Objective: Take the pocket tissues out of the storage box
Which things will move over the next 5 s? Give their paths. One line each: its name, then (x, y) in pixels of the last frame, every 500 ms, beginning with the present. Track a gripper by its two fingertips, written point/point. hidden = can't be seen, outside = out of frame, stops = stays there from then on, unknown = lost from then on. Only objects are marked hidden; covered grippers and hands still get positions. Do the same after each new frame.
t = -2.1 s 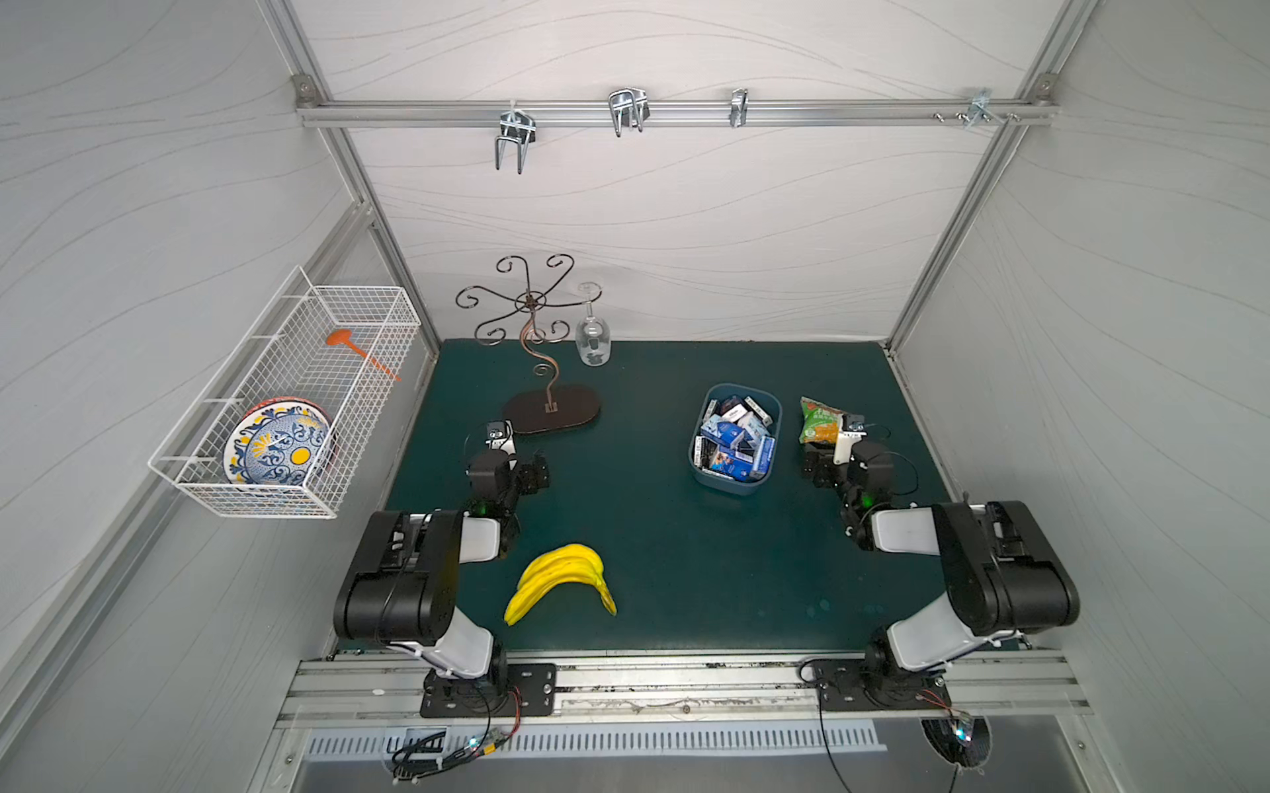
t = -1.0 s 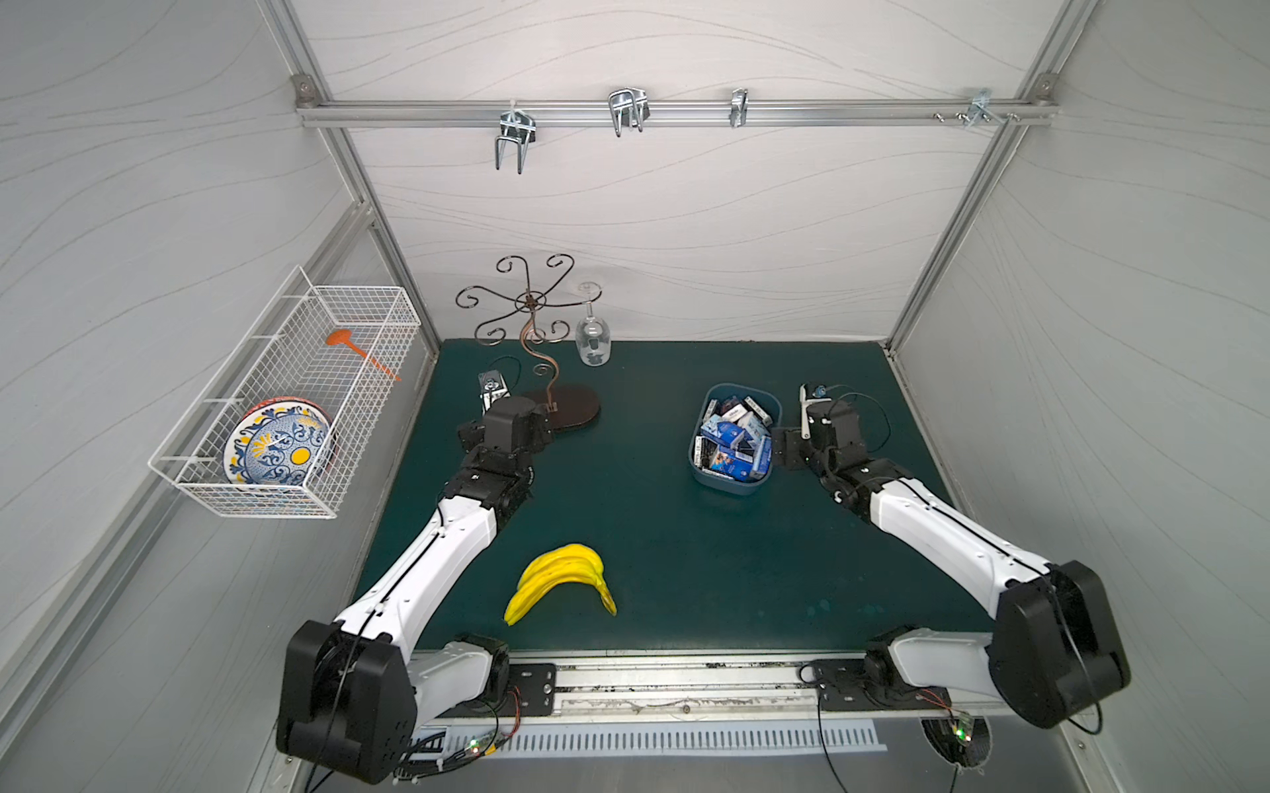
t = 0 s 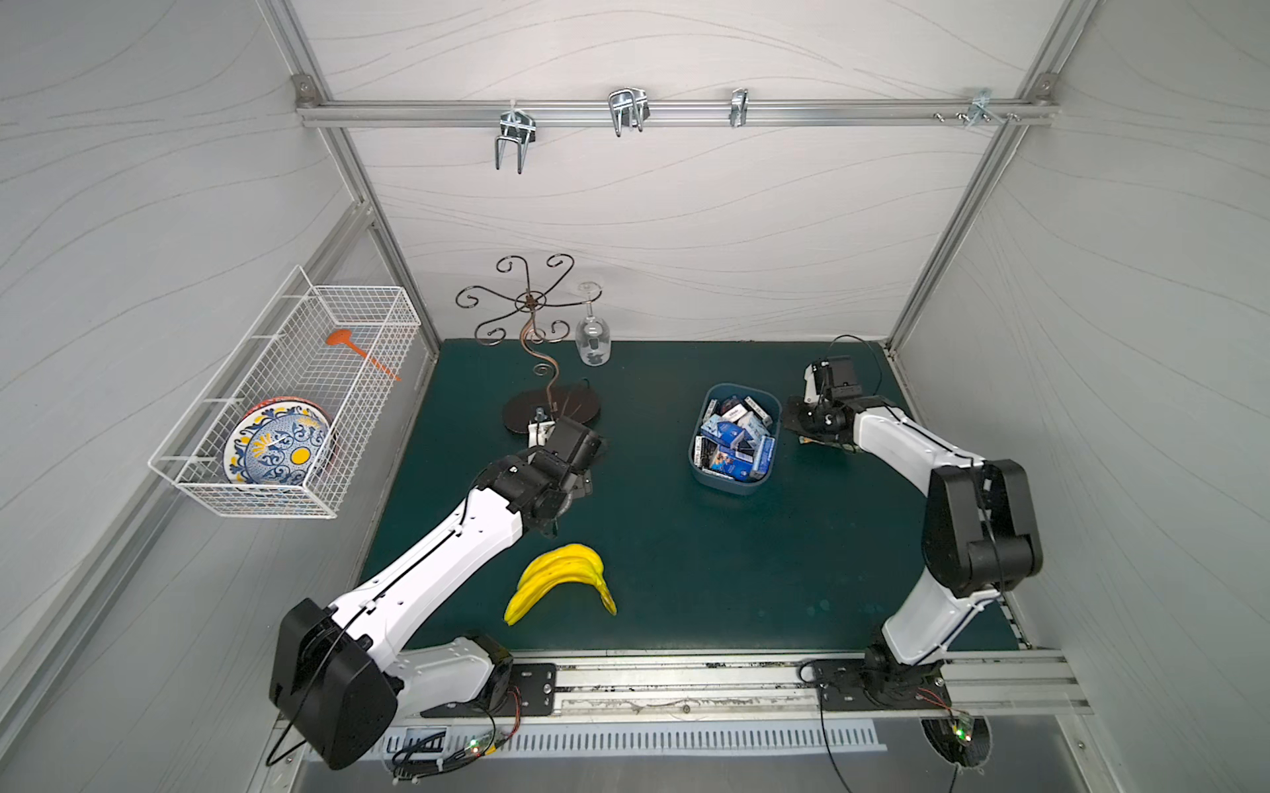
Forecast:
teal storage box: (736, 438) (736, 438) (702, 434) stops
blue tissue pack: (730, 464) (730, 464) (712, 458) (708, 456) (708, 456) (708, 456) (708, 456) (708, 457) (701, 449) (686, 483) (682, 525)
light blue tissue pack: (762, 454) (762, 454) (736, 438) (734, 436) (734, 436) (734, 436) hidden hidden hidden hidden (732, 434)
blue tissue pack: (722, 432) (722, 432) (690, 432) stops
blue tissue pack: (750, 426) (750, 426) (710, 418) (708, 416) (708, 416) (708, 416) (708, 416) (708, 416) (708, 416) hidden (708, 416)
left gripper: (589, 478)/(583, 494) (607, 482)/(599, 498) (607, 482)/(599, 498) (607, 482)/(599, 498) (605, 474)/(598, 494) (605, 474)/(599, 494) (605, 473)/(599, 494) (604, 471)/(597, 493) (600, 467)/(595, 488) (597, 459)/(594, 480) (599, 453)/(598, 475)
right gripper: (786, 404)/(784, 426) (776, 402)/(772, 422) (726, 387)/(722, 406) (726, 377)/(724, 397) (708, 437)/(720, 448) (707, 450)/(718, 467) (704, 449)/(715, 467) (703, 448)/(712, 465) (701, 437)/(711, 454) (687, 467)/(699, 486) (682, 510)/(693, 529)

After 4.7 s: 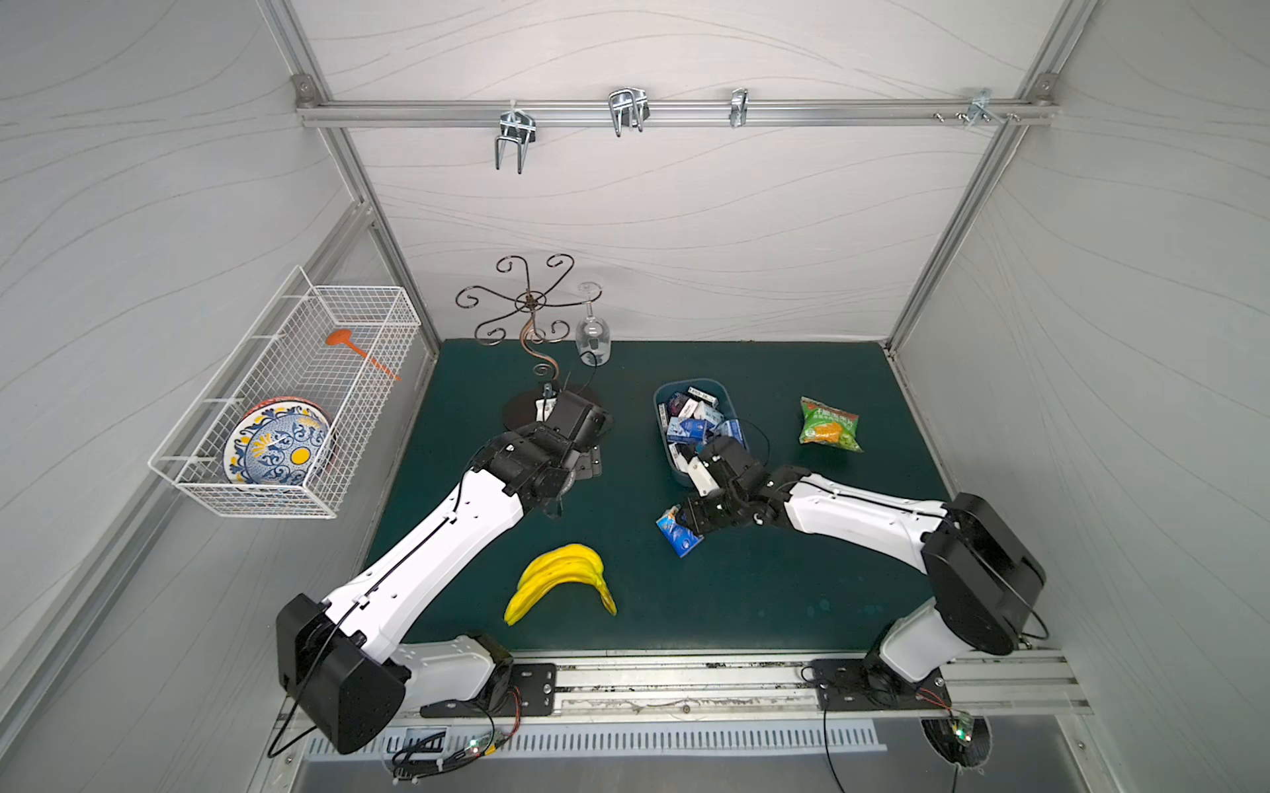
light blue tissue pack: (732, 434) (732, 434) (732, 434) (732, 434) hidden hidden (736, 517) (724, 522) (714, 522) (712, 519) hidden
right gripper: (679, 513)/(690, 531) (684, 509)/(694, 528) (695, 489)/(704, 512) (710, 456)/(718, 482) (714, 436)/(728, 458) (714, 438)/(726, 456) (730, 485)/(742, 506) (727, 510)/(737, 529) (718, 510)/(725, 525) (716, 505)/(724, 523) (695, 516)/(707, 542)

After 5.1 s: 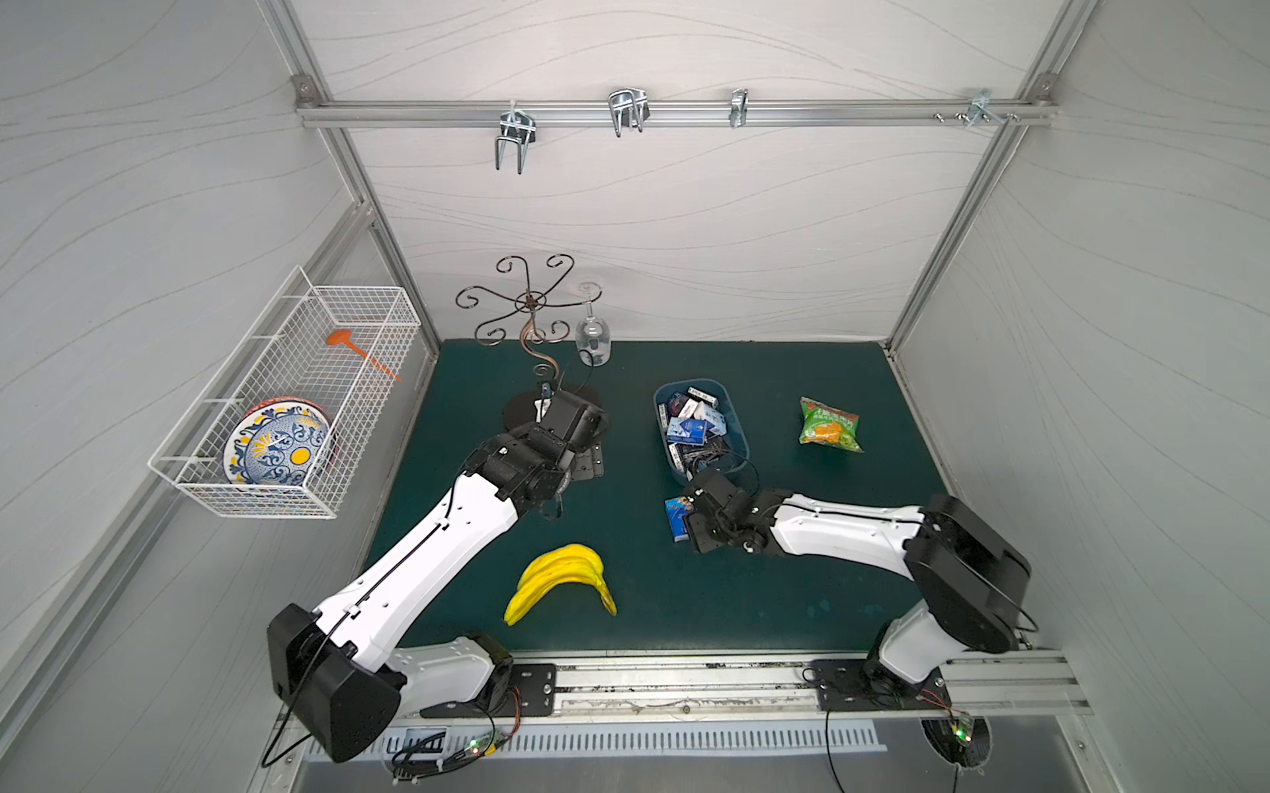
blue tissue pack: (687, 430) (687, 424) (687, 424) (687, 424) (687, 424) (687, 424) hidden hidden (770, 498) (746, 511) (750, 511)
right gripper: (687, 521)/(701, 549) (675, 510)/(687, 533) (683, 495)/(694, 521) (697, 432)/(705, 454) (685, 433)/(694, 451) (683, 432)/(694, 450) (682, 434)/(694, 448) (710, 424)/(722, 444) (760, 504)/(772, 529) (734, 508)/(748, 533) (750, 481)/(756, 499)

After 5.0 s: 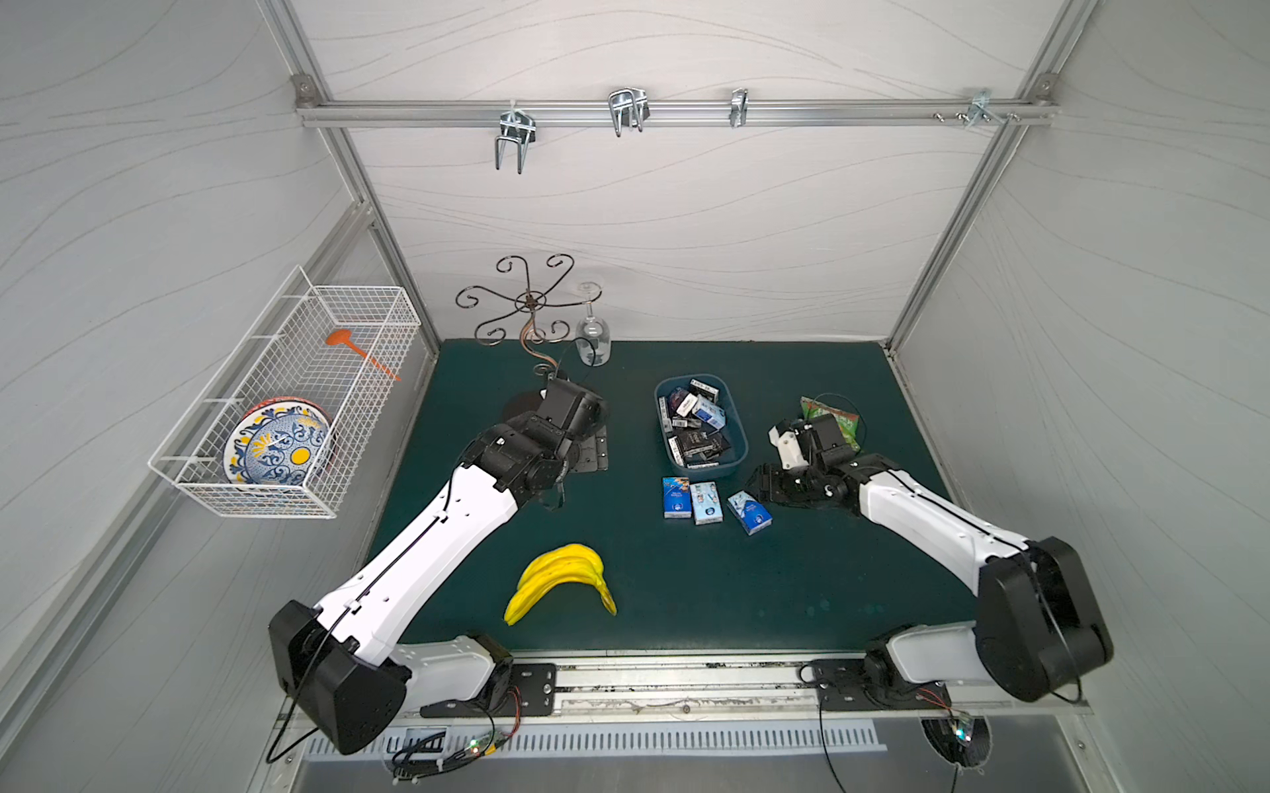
blue tissue pack: (708, 412) (708, 412) (708, 412) (708, 412) (708, 412) hidden hidden hidden (728, 404) (766, 484) (774, 520)
right gripper: (750, 480)/(756, 498) (742, 504)/(754, 517) (740, 500)/(752, 515) (728, 492)/(740, 508) (742, 476)/(750, 494) (714, 444)/(725, 461) (695, 423)/(710, 441) (700, 419)/(715, 438) (724, 408)/(734, 430) (760, 476)/(770, 497) (761, 502)/(770, 522)

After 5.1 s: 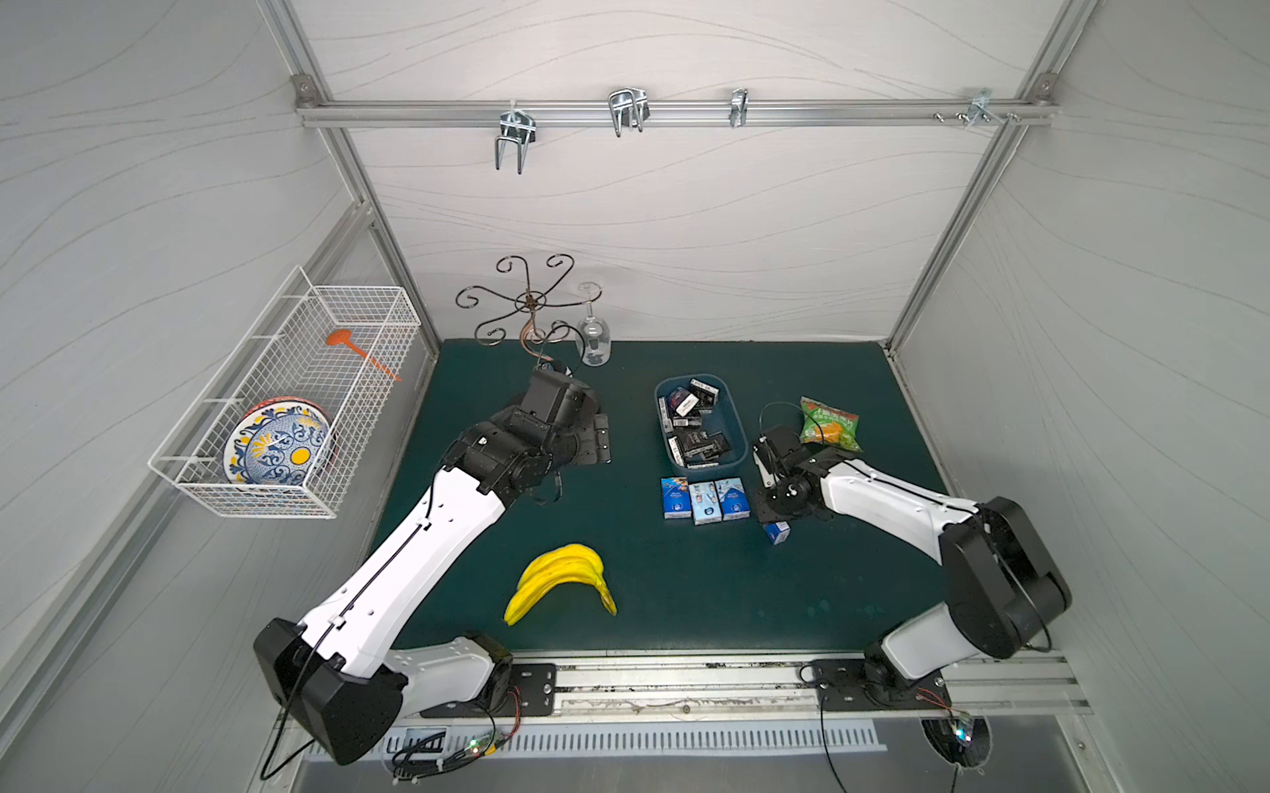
blue tissue pack: (772, 521) (776, 508) (778, 508) (782, 508) (778, 508) (774, 508) (770, 508) (768, 506) (761, 497) stops
right gripper: (756, 502)/(766, 521) (772, 484)/(780, 504) (774, 488)/(782, 498) (780, 482)/(788, 494) (776, 496)/(786, 508) (770, 494)/(780, 506) (766, 500)/(776, 511) (766, 502)/(776, 513) (761, 492)/(771, 504) stops

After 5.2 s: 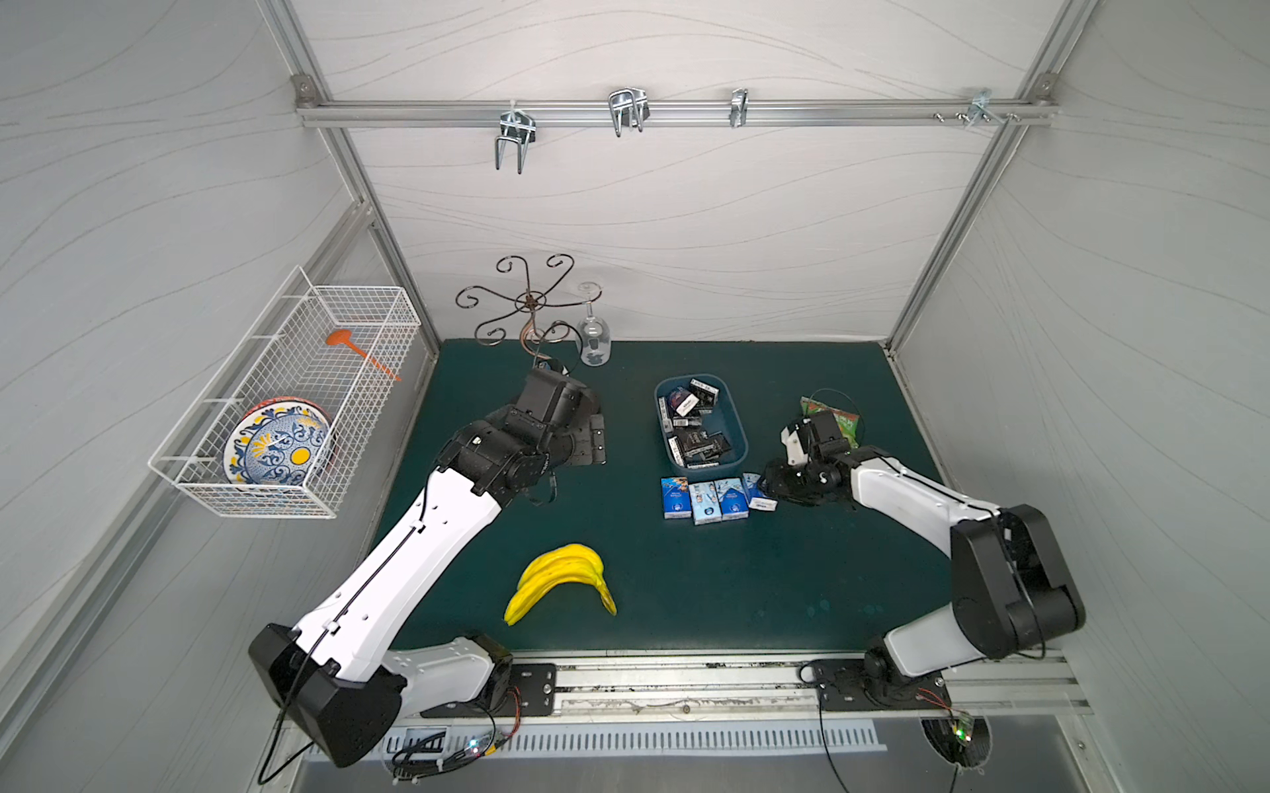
right gripper: (760, 482)/(770, 494) (762, 489)/(772, 501) (763, 495)/(772, 507) (757, 490)/(767, 502) (756, 477)/(765, 489) (739, 441)/(747, 453) (699, 398)/(708, 412) (685, 395)/(695, 409) stops

